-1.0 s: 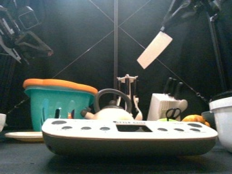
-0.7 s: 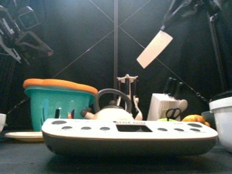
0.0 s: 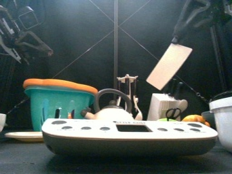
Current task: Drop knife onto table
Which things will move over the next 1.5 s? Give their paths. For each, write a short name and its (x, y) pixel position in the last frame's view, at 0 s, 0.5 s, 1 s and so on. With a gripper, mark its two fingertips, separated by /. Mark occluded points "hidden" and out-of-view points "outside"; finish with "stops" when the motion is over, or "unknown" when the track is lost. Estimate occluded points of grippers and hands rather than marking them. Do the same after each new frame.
toy cleaver with black handle: (170, 62) (208, 93) (221, 106) (224, 114)
robot's right gripper: (176, 28)/(179, 33) (207, 55)/(211, 60) (216, 69)/(220, 74) (218, 75)/(223, 79)

